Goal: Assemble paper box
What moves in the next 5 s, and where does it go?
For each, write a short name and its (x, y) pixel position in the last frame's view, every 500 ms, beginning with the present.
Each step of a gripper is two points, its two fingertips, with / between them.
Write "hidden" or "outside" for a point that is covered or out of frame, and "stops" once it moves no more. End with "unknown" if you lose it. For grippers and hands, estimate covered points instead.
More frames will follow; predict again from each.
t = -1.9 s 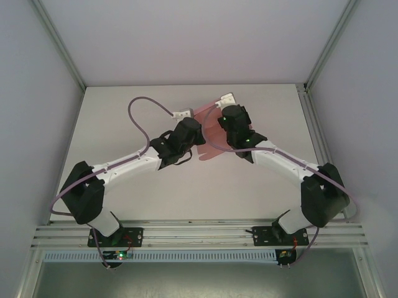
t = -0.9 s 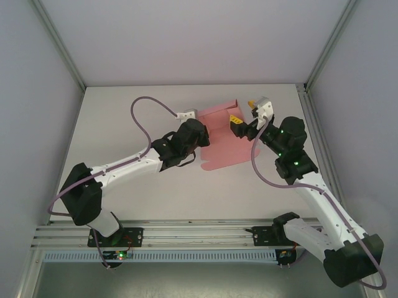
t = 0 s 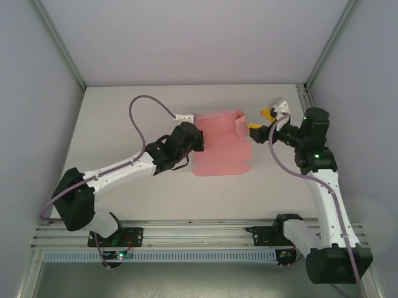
pink paper box: (220, 142) (220, 142) (213, 142) (217, 137) (227, 129) (226, 126) (223, 129) (219, 140) (215, 148) (205, 140) (205, 143)
robot's left gripper: (199, 132)/(200, 132) (199, 130)/(199, 130) (197, 131)/(197, 131) (195, 133)/(195, 133) (200, 129)/(201, 129) (205, 126)/(205, 126) (202, 126)/(202, 125) (199, 129)/(200, 129) (208, 132)/(209, 132) (207, 119)/(207, 119) (200, 115)/(200, 115)
robot's right gripper: (248, 124)/(260, 112) (248, 120)/(252, 113) (233, 129)/(235, 124) (228, 123)/(233, 118) (234, 106)/(235, 105) (237, 96)/(237, 96) (229, 109)/(247, 99) (253, 109)/(279, 103) (231, 125)/(248, 119) (220, 124)/(233, 119) (213, 118)/(221, 115)

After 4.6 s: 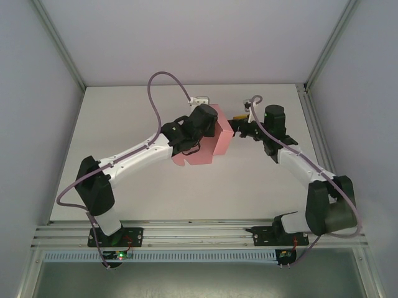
pink paper box: (203, 137) (206, 145) (208, 152) (203, 159) (193, 165) (185, 169) (187, 169) (188, 169) (180, 163) (200, 158) (204, 158)
robot's left gripper: (205, 118)/(205, 118) (201, 119)/(201, 118) (204, 134)/(205, 134) (192, 144)/(192, 144) (193, 149)/(193, 150) (206, 154)/(199, 163) (209, 114)/(214, 141) (126, 132)/(151, 131) (124, 135)/(149, 132) (154, 133)/(173, 141) (185, 139)/(190, 148)
robot's right gripper: (219, 122)/(231, 118) (215, 119)/(223, 117) (224, 129)/(236, 130) (251, 135)/(272, 138) (263, 131)/(287, 132) (265, 135)/(290, 136) (235, 144)/(249, 128) (204, 147)/(201, 131) (196, 144)/(196, 143) (227, 144)/(227, 143) (229, 146)/(229, 145)

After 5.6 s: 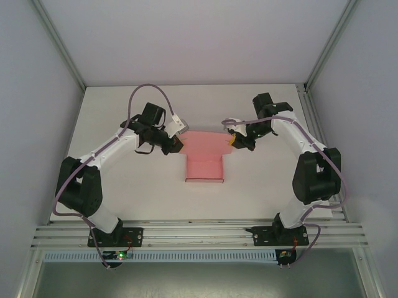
pink paper box: (205, 156) (207, 136) (210, 136) (213, 141) (216, 147) (217, 145) (217, 143) (216, 140) (216, 139) (215, 147) (213, 150)
robot's left gripper: (183, 145)/(184, 146) (192, 130)/(193, 130) (196, 117)/(196, 117) (193, 126)/(193, 126) (199, 136)/(199, 136) (199, 137)/(199, 137) (201, 136)/(201, 136) (203, 126)/(203, 126) (203, 127)/(204, 127) (200, 138)/(200, 138) (201, 141)/(201, 141)
robot's right gripper: (229, 144)/(229, 144) (233, 125)/(233, 124) (230, 126)/(230, 126) (228, 119)/(233, 119) (235, 141)/(239, 135) (237, 143)/(237, 143) (234, 135)/(235, 135) (233, 135)/(233, 135) (232, 133)/(233, 133) (231, 142)/(231, 142) (231, 146)/(232, 146)

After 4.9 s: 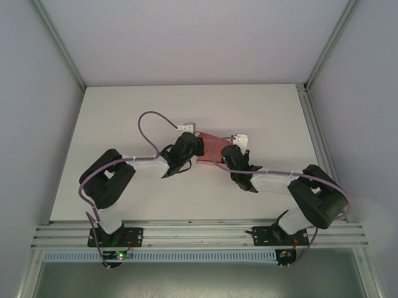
robot's left gripper: (201, 140)/(201, 140) (201, 153)/(203, 153) (176, 153)/(196, 154) (170, 134)/(192, 131) (189, 147)/(206, 144) (195, 147)/(208, 144) (194, 149)/(207, 146) (195, 151)/(206, 148) (196, 150)/(203, 148) (193, 154)/(197, 152) (193, 154)/(197, 153)
robot's right gripper: (231, 146)/(232, 146) (233, 150)/(233, 150) (234, 149)/(234, 149) (232, 151)/(233, 151) (229, 151)/(231, 151) (219, 160)/(231, 157) (226, 155)/(246, 150) (225, 154)/(236, 156) (224, 148)/(230, 150) (224, 155)/(232, 159) (218, 149)/(223, 154)

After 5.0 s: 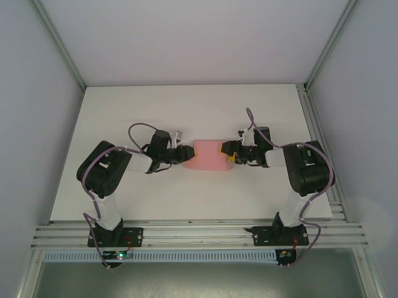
pink paper box: (209, 155) (210, 148) (217, 143) (217, 143) (215, 149) (206, 160) (201, 165) (201, 166) (201, 166) (203, 163) (202, 161)
robot's left gripper: (193, 155)/(197, 153) (178, 133)/(195, 135) (202, 146)/(206, 171) (202, 136)/(205, 155) (203, 142)/(205, 152) (194, 155)/(195, 166) (189, 161)/(191, 170) (191, 162)/(193, 170) (191, 162)/(193, 170) (192, 160)/(194, 169) (191, 158)/(194, 166)
robot's right gripper: (218, 149)/(223, 154) (222, 142)/(225, 146) (229, 138)/(230, 145) (229, 136)/(230, 144) (230, 137)/(231, 148) (260, 125)/(276, 127) (222, 151)/(232, 146) (219, 150)/(225, 147) (218, 154)/(223, 151) (220, 154)/(221, 153) (216, 149)/(217, 150)

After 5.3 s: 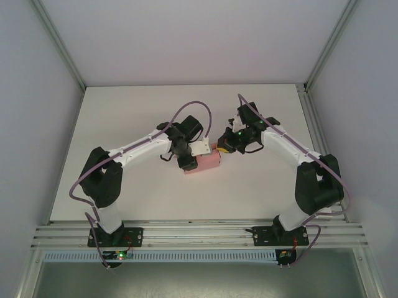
pink paper box: (201, 160) (203, 161) (204, 163) (204, 163) (201, 164) (199, 163) (198, 162) (196, 160) (193, 158) stops
robot's left gripper: (191, 157)/(193, 165) (194, 157)/(196, 166) (194, 158)/(196, 167) (193, 159)/(196, 169) (194, 150)/(202, 168) (172, 153)/(183, 165) (179, 154)/(180, 156) (178, 150)/(179, 150) (177, 149)/(177, 149) (176, 147)/(176, 147) (178, 150)/(178, 150)
robot's right gripper: (215, 147)/(216, 148) (221, 151)/(221, 151) (222, 156)/(222, 156) (221, 160)/(222, 160) (221, 157)/(221, 157) (218, 154)/(219, 154) (217, 153)/(217, 153) (214, 154)/(215, 154) (211, 154)/(212, 154) stops

